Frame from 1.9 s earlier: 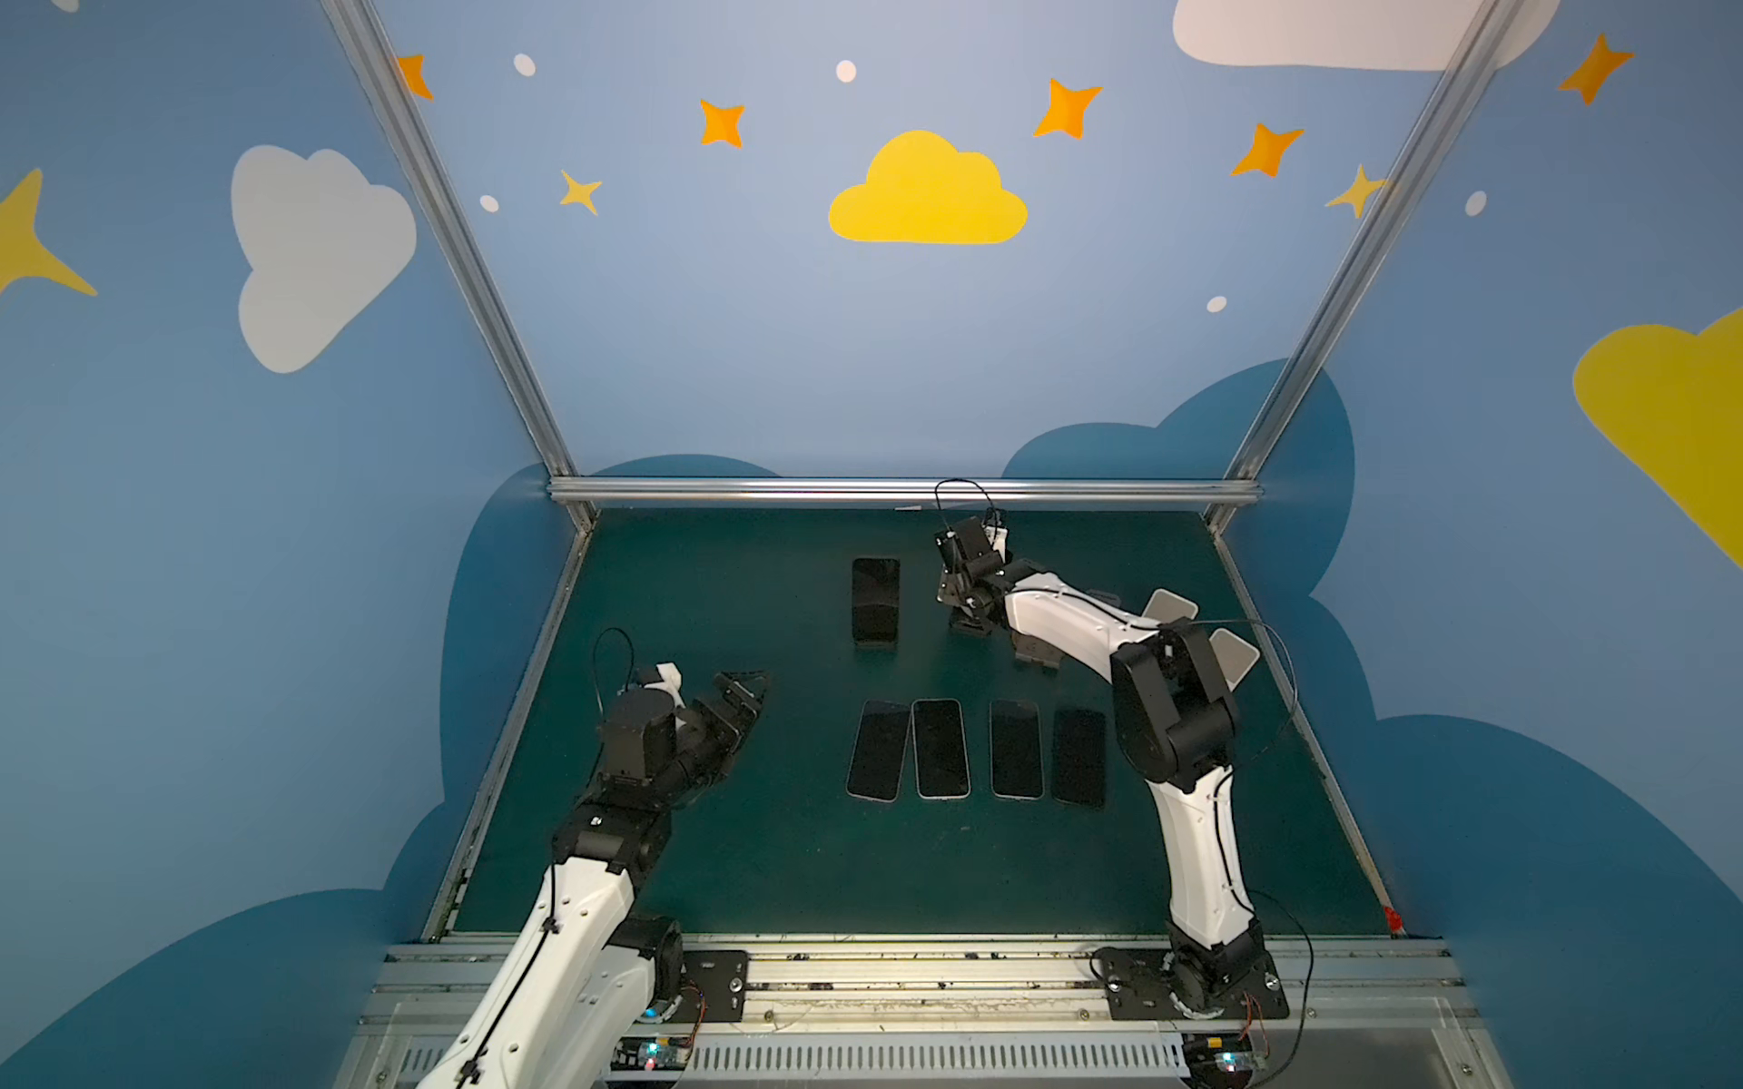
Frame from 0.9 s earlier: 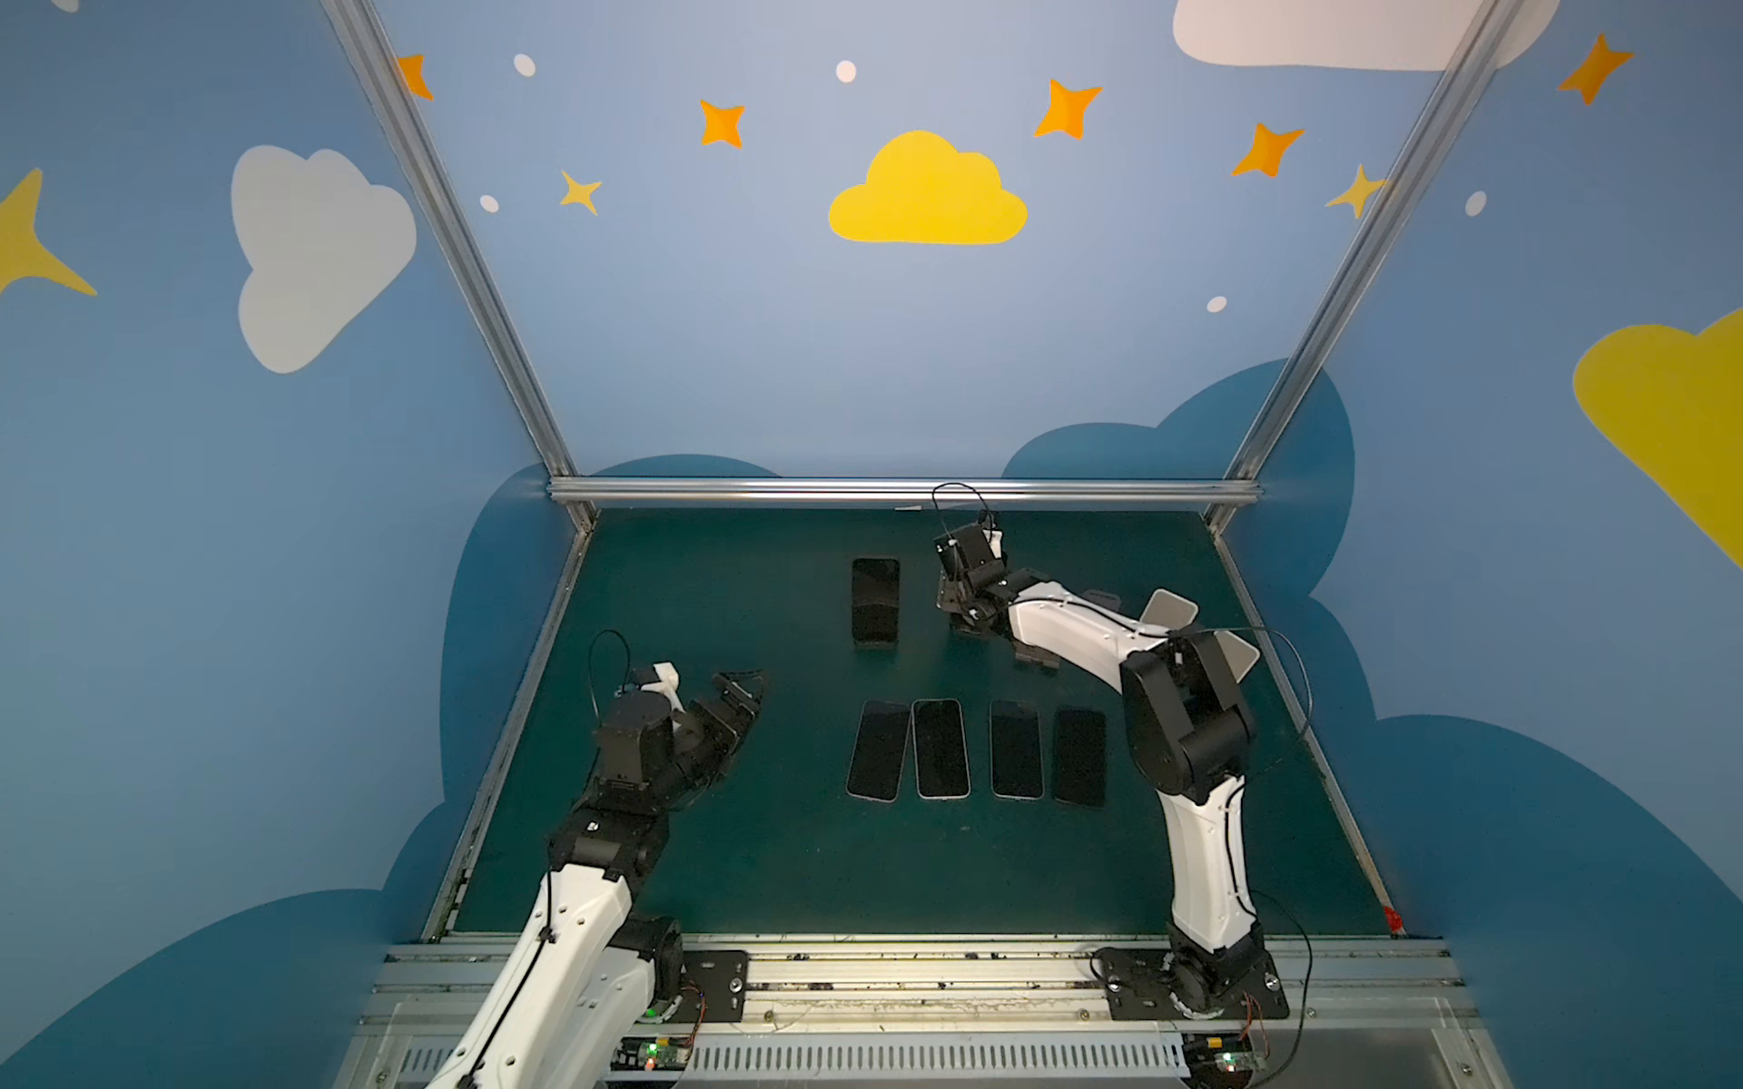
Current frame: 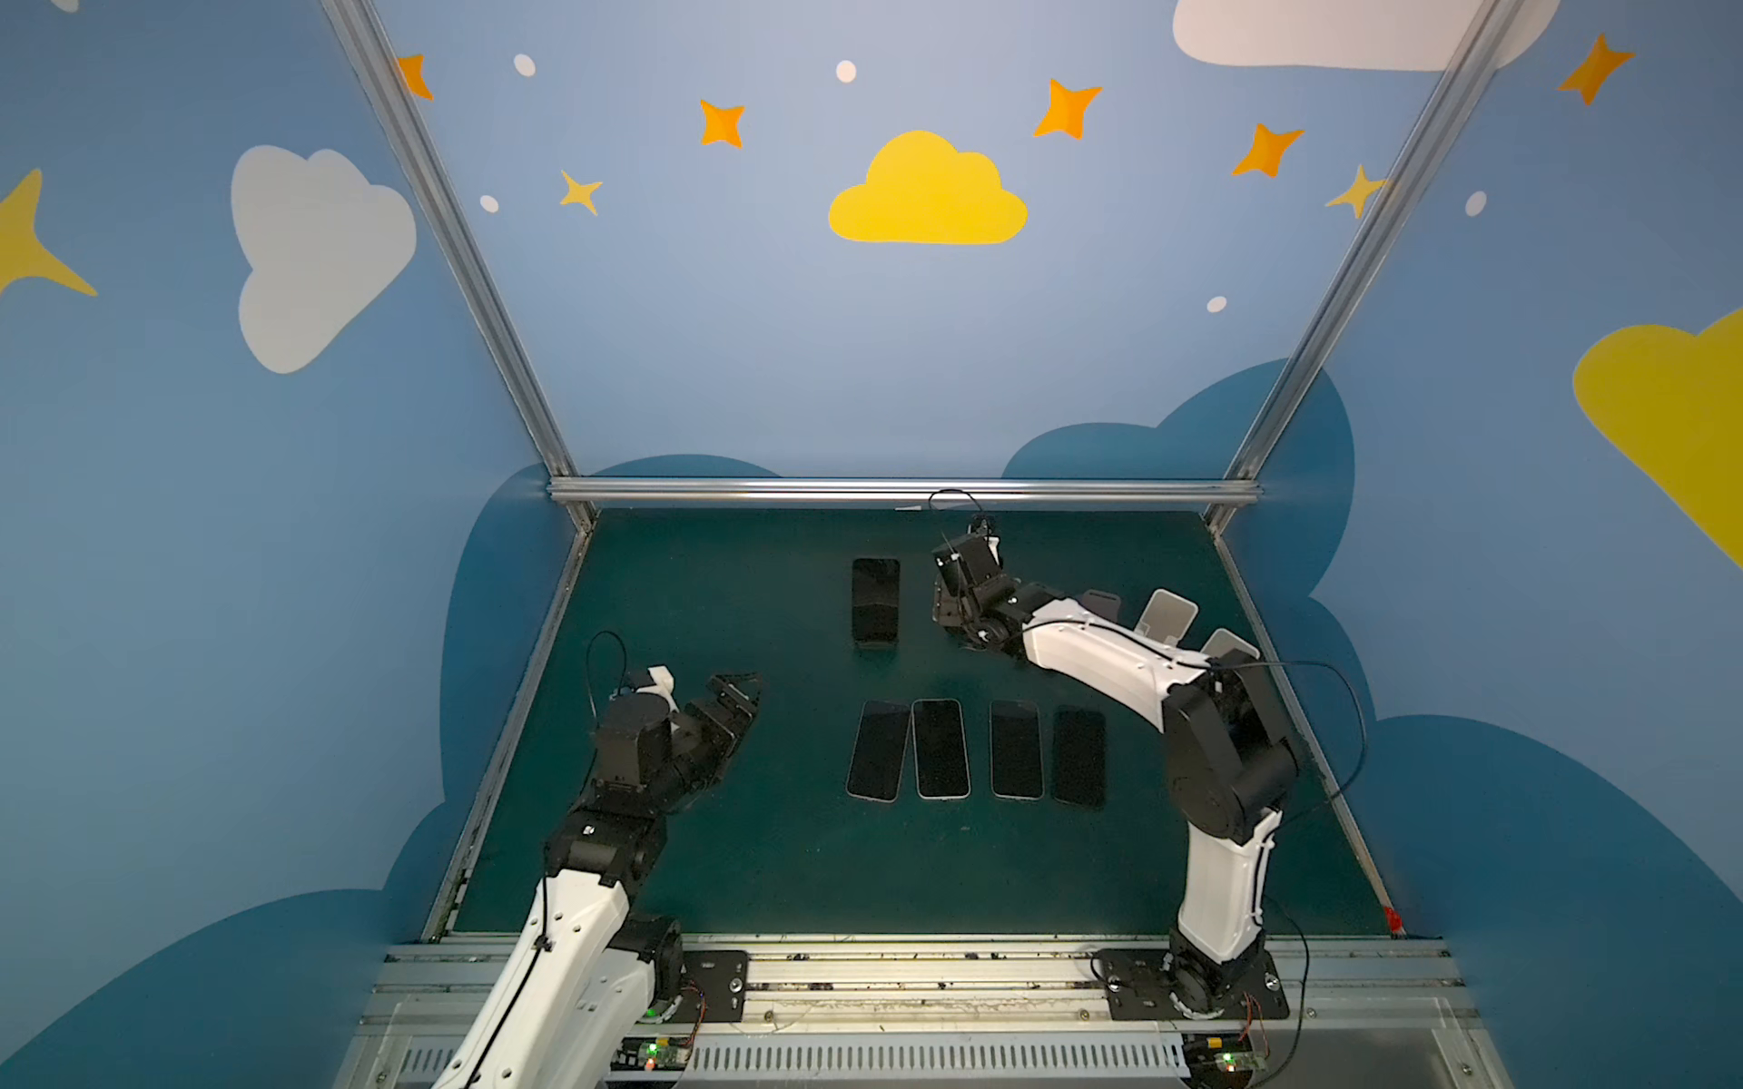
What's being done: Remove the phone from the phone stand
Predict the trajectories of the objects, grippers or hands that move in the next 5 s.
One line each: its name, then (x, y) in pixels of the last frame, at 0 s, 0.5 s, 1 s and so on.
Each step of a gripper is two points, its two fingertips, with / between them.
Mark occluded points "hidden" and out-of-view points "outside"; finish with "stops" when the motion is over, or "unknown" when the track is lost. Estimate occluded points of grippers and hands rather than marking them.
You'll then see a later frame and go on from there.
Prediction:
black phone: (961, 602) (904, 662) (793, 741) (808, 736) stops
left gripper: (719, 678)/(757, 692) (692, 705)/(730, 716) (681, 724)/(719, 732) (681, 724)/(719, 732) (690, 731)/(728, 739) (692, 729)/(730, 737) (692, 724)/(730, 732) (687, 722)/(725, 730) (691, 706)/(729, 717) (720, 690)/(754, 707) (752, 681)/(782, 700)
right gripper: (937, 610)/(983, 613) (882, 670)/(929, 667) (768, 735)/(817, 730) (779, 731)/(831, 723) (784, 732)/(838, 724) (782, 732)/(843, 722) (776, 738)/(844, 724) (776, 736)/(842, 722) (800, 689)/(857, 682) (898, 625)/(944, 628) (902, 605)/(946, 610)

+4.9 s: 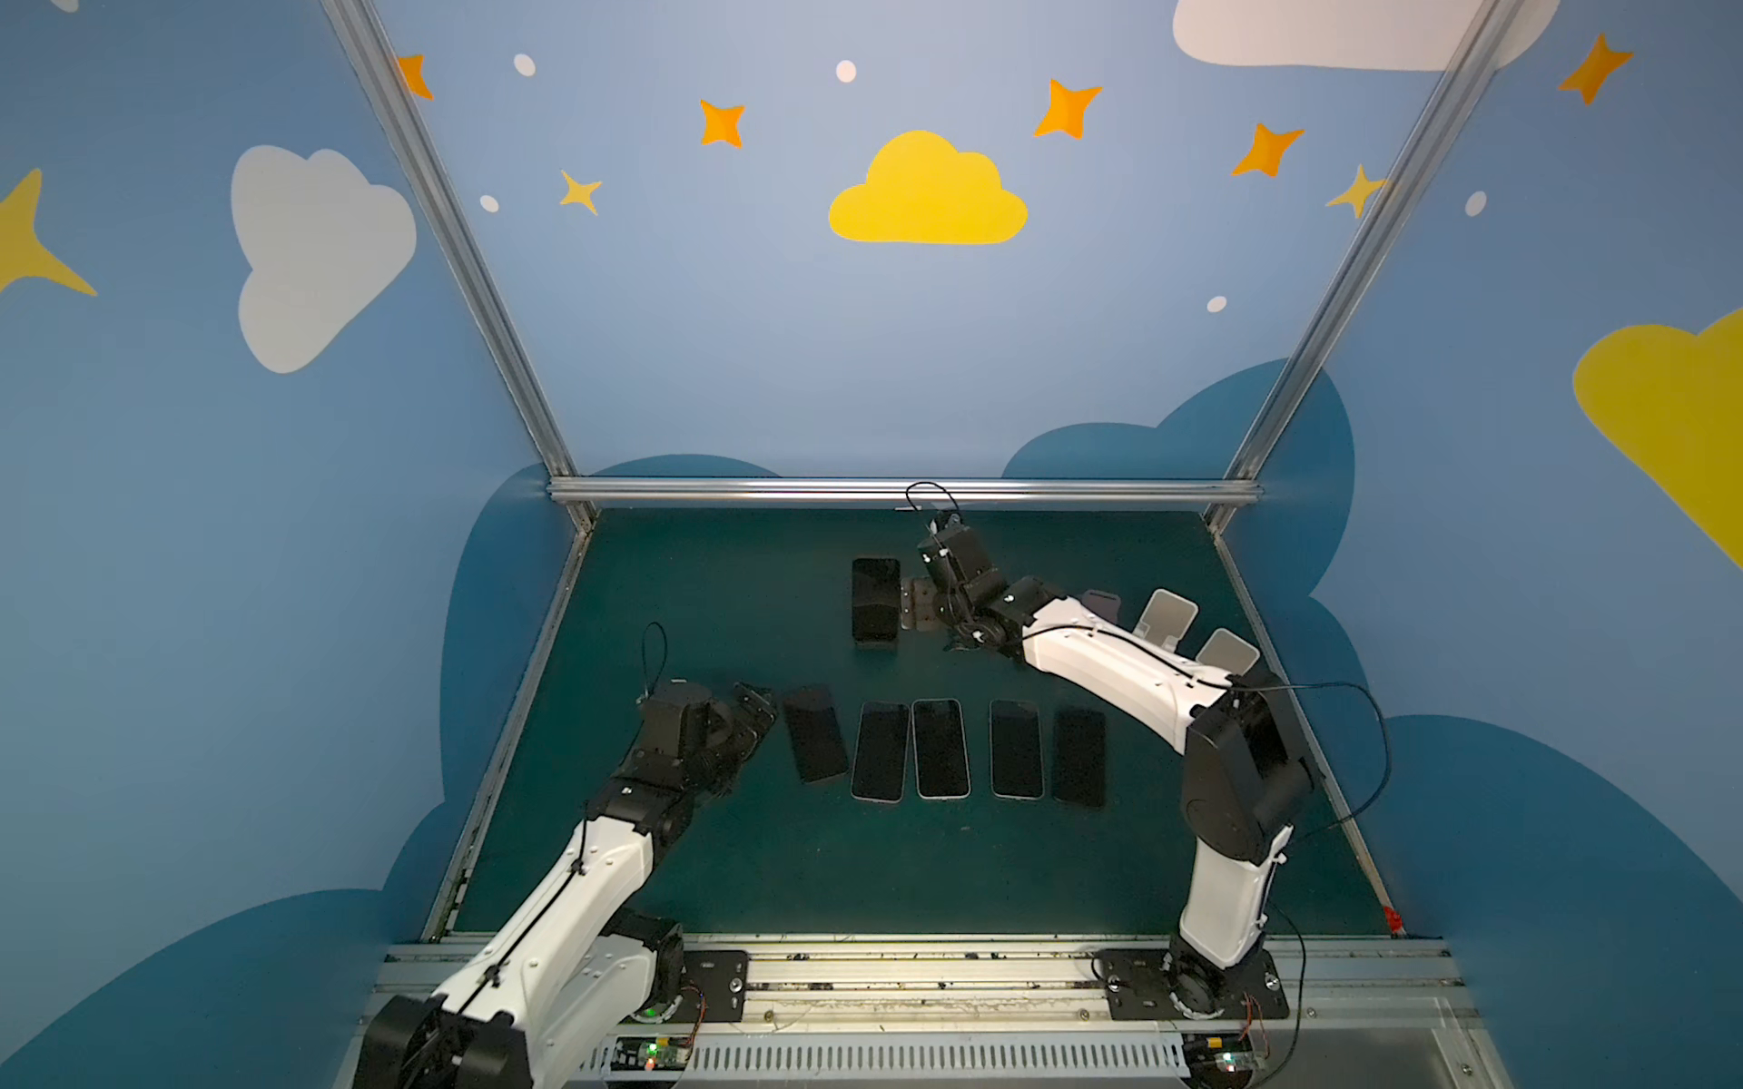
black phone: (814, 732) (814, 732) (814, 732) (814, 732) (814, 732) (820, 758) (823, 772) stops
left gripper: (746, 686)/(776, 705) (776, 659)/(806, 681) (820, 659)/(844, 681) (789, 645)/(814, 668) (799, 633)/(820, 655) (833, 656)/(852, 680) (794, 664)/(820, 687) (724, 692)/(754, 711) stops
right gripper: (907, 607)/(950, 613) (882, 596)/(929, 599) (863, 588)/(910, 591) (855, 582)/(904, 585) (851, 580)/(901, 583) (852, 580)/(901, 583) (847, 584)/(900, 587) (836, 594)/(896, 594) (839, 602)/(899, 602) stops

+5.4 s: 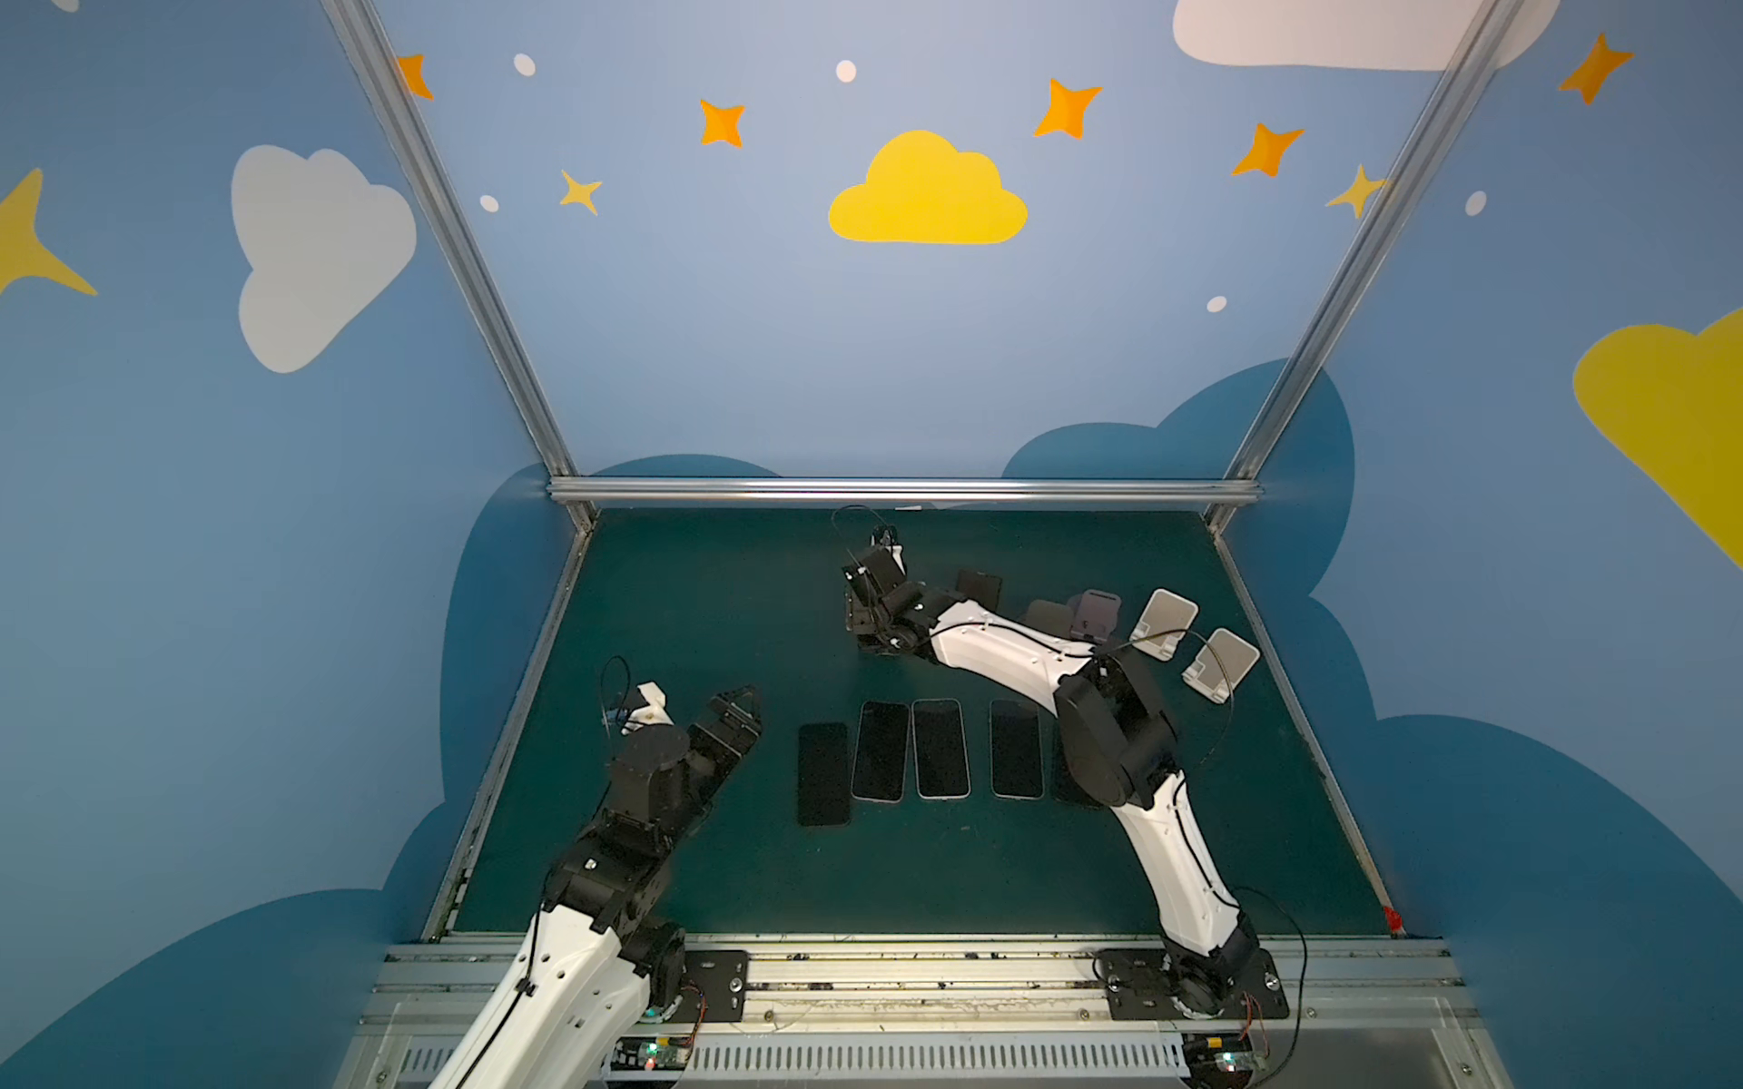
dark blue-black phone: (871, 604) (844, 614) (817, 623) (807, 640) stops
left gripper: (730, 692)/(763, 713) (720, 696)/(753, 715) (711, 700)/(744, 716) (705, 707)/(738, 720) (709, 709)/(741, 725) (711, 696)/(744, 712) (707, 671)/(738, 691) (704, 661)/(731, 695) (703, 663)/(724, 704) (697, 653)/(711, 689) (724, 662)/(733, 700)
right gripper: (847, 615)/(896, 613) (821, 626)/(869, 622) (795, 637)/(842, 632) (783, 646)/(831, 639) (781, 658)/(830, 650) (796, 653)/(845, 645) (875, 673)/(912, 693) (991, 690)/(1007, 739) (1060, 675)/(1066, 720) (1103, 681)/(1103, 721) (1108, 648)/(1103, 686)

